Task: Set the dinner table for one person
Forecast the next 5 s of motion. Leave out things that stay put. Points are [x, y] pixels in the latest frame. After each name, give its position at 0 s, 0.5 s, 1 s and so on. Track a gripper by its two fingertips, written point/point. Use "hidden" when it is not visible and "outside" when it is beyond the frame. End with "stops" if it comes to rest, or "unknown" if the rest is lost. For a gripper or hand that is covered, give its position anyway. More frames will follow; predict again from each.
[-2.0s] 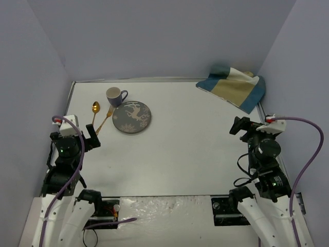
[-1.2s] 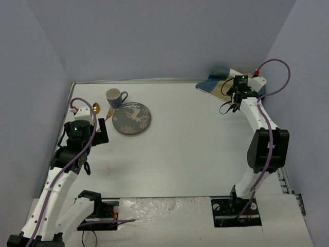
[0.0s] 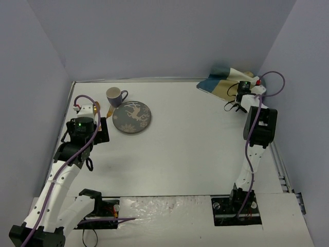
blue, tan and white placemat: [234, 89] [228, 89] [212, 104] [205, 134] [210, 143] [208, 140] [197, 138] [197, 149] [197, 149] [197, 149] [196, 145]
robot's left gripper: [82, 136]/[103, 133] [82, 135]/[102, 132] [88, 122]/[109, 120] [110, 118]/[129, 118] [110, 122]/[129, 124] [107, 130]/[126, 132] [111, 127]/[129, 130] [145, 103]/[161, 108] [163, 116]/[175, 123] [165, 114]/[176, 121] [173, 117]/[173, 117]
robot's right gripper: [243, 106]/[246, 109] [232, 102]/[232, 102] [219, 111]/[219, 111] [216, 143]/[234, 151] [220, 125]/[235, 135] [220, 111]/[233, 119] [186, 115]/[200, 114] [212, 113]/[228, 118] [229, 141]/[243, 153] [233, 150]/[245, 164] [239, 149]/[240, 150]

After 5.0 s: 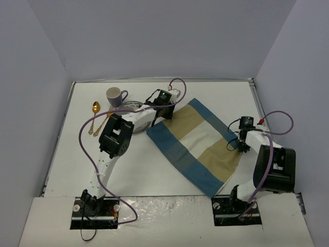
blue, tan and white placemat: [196, 145] [203, 132] [207, 125] [207, 125] [208, 120] [209, 115] stops
robot's left gripper: [173, 117]/[173, 117] [170, 117]/[170, 117] [164, 114]/[177, 112] [177, 103]/[189, 107] [172, 113]/[185, 115] [171, 109]/[184, 109] [170, 107]/[183, 107] [167, 101]/[182, 102] [134, 80]/[153, 80] [90, 130]/[109, 127] [82, 137]/[102, 132]
robot's right gripper: [240, 148]/[240, 148] [238, 116]/[238, 116] [234, 91]/[247, 98] [226, 119]/[238, 130] [227, 113]/[238, 123] [228, 106]/[239, 116] [231, 104]/[241, 114] [238, 91]/[250, 102] [201, 90]/[214, 97] [156, 114]/[167, 118] [140, 115]/[150, 119]

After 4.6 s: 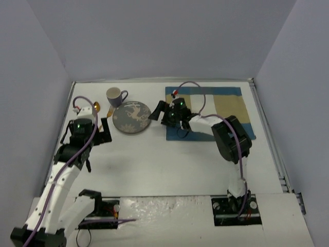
grey reindeer plate: [132, 117] [131, 117] [130, 117] [132, 121] [139, 119] [166, 104] [201, 101] [210, 104] [208, 108] stops
robot's right gripper: [149, 117]/[160, 122] [138, 114]/[147, 119] [139, 115]/[143, 118] [145, 120]/[145, 121] [150, 120]/[150, 120] [177, 106]/[177, 107] [219, 106]/[219, 106] [222, 110]/[222, 110] [220, 115]/[220, 115] [219, 118]/[219, 118] [224, 111]/[230, 120]

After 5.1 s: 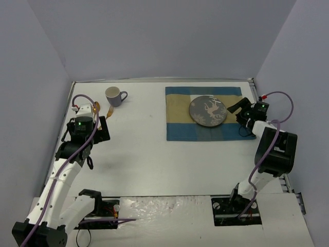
purple-grey mug: [115, 97] [115, 97] [115, 97] [115, 97] [118, 96] [131, 96] [152, 106] [157, 117] [158, 116] [158, 119] [170, 117]
robot's left gripper: [85, 136]/[104, 132] [86, 103]/[104, 98] [93, 97]/[107, 92] [101, 97]/[108, 95] [108, 98]/[109, 98] [121, 91]/[121, 91] [144, 104]/[144, 105] [149, 111]/[150, 111] [151, 111]/[151, 111] [147, 107]/[154, 110] [129, 99]/[147, 104]
robot's right gripper: [227, 109]/[235, 118] [213, 97]/[227, 103] [190, 104]/[206, 104] [185, 110]/[201, 109] [185, 111]/[201, 110] [177, 116]/[193, 109] [166, 124]/[177, 112] [163, 130]/[169, 121] [166, 125]/[167, 124] [167, 127]/[167, 126] [175, 132]/[176, 131]

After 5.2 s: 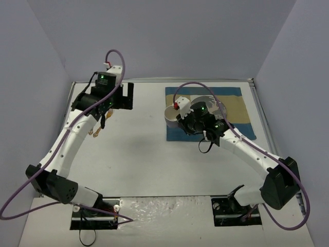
purple-grey mug: [174, 116] [218, 89] [235, 82] [235, 84] [233, 84] [236, 84] [237, 86] stops
robot's left gripper: [112, 100]/[132, 102] [97, 120]/[116, 119] [94, 122]/[113, 121] [93, 124]/[112, 122] [94, 124]/[112, 123] [94, 125]/[113, 123] [94, 125]/[113, 123] [94, 125]/[113, 124] [94, 125]/[113, 124] [94, 124]/[112, 123] [94, 126]/[110, 123]
robot's right gripper: [181, 126]/[182, 125] [218, 99]/[219, 99] [234, 90]/[235, 90] [236, 91]/[237, 91] [233, 91]/[234, 91] [235, 91]/[236, 91] [237, 92]/[238, 92] [237, 95]/[238, 95] [233, 95]/[246, 94] [227, 89]/[244, 92] [197, 104]/[213, 105]

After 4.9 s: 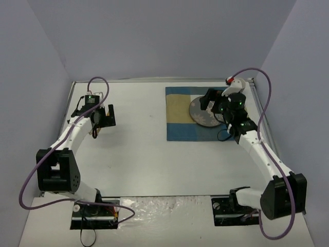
gold fork: [104, 121] [104, 121] [105, 121] [112, 124] [151, 116] [174, 117] [177, 119] stops
robot's left gripper: [95, 127]/[112, 124] [100, 115]/[111, 115] [101, 121]/[107, 121] [107, 123]/[107, 123] [151, 121]/[151, 121] [175, 114]/[175, 114] [178, 115]/[178, 115] [179, 119]/[179, 119] [178, 118]/[180, 118] [171, 119]/[181, 118] [109, 104]/[124, 102]
robot's right gripper: [201, 99]/[218, 100] [191, 117]/[205, 115] [191, 120]/[206, 117] [192, 121]/[207, 118] [198, 123]/[213, 120] [202, 127]/[218, 125] [203, 130]/[219, 128] stops

